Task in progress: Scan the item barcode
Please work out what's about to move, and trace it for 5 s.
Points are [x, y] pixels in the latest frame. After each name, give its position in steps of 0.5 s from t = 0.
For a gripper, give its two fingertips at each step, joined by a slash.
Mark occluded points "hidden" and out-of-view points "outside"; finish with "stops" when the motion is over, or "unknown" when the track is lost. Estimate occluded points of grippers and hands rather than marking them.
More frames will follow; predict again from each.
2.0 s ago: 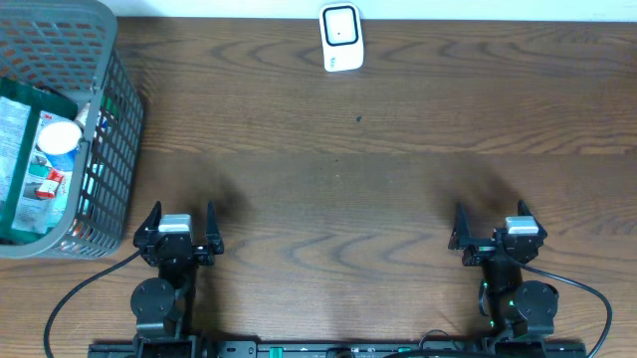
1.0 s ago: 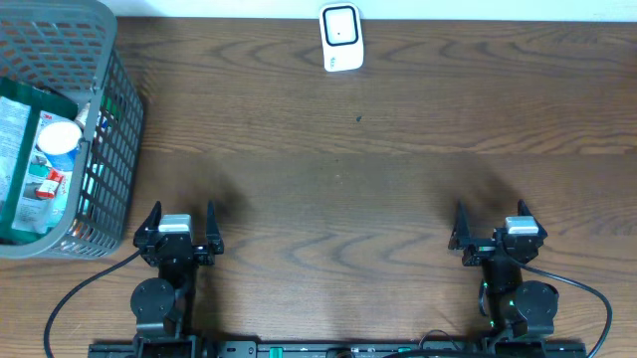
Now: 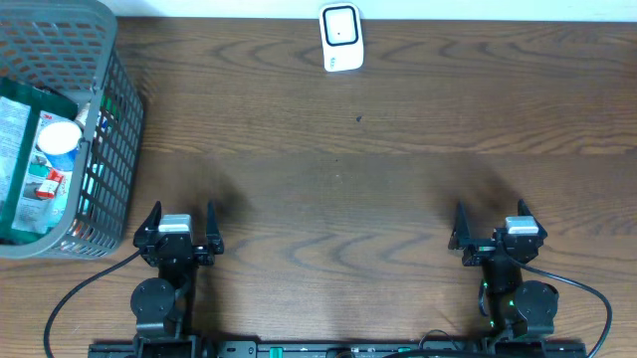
robot's left gripper: [160, 205]/[207, 203] [160, 205]/[207, 203] [160, 205]/[207, 203] [160, 205]/[207, 203] [143, 203]/[195, 200] [98, 117]/[163, 111] [52, 76]/[103, 58] outside/[44, 63] outside/[32, 75] outside/[35, 75] outside/[26, 80]

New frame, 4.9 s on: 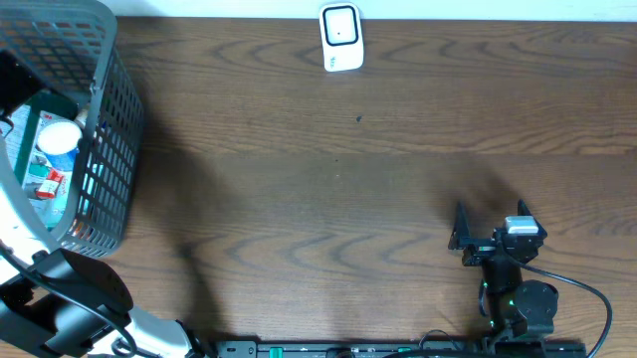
robot's left gripper: outside/[27, 78] outside/[26, 81] [3, 133]/[42, 96] [16, 140]/[52, 105] [16, 140]/[52, 105] [16, 140]/[52, 104] [15, 138]/[51, 103] [13, 137]/[49, 101] [24, 154]/[60, 121] [42, 158]/[76, 126] [29, 133]/[68, 101]

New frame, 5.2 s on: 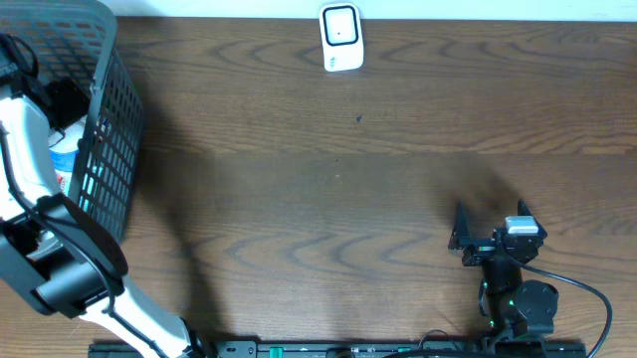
white tub with blue label: [64, 145] [64, 145] [60, 142] [55, 139] [42, 123] hidden [285, 161] [340, 199] [361, 214] [312, 202] [314, 214]
robot's left gripper: [40, 138]/[80, 109] [44, 150]/[83, 122] [41, 161]/[81, 135] [45, 156]/[76, 134] outside/[6, 84] [83, 106]/[127, 83] [262, 159]/[301, 167] [334, 190]/[358, 209] [354, 195]/[365, 222] [284, 189]/[323, 192] [297, 210]/[332, 215]

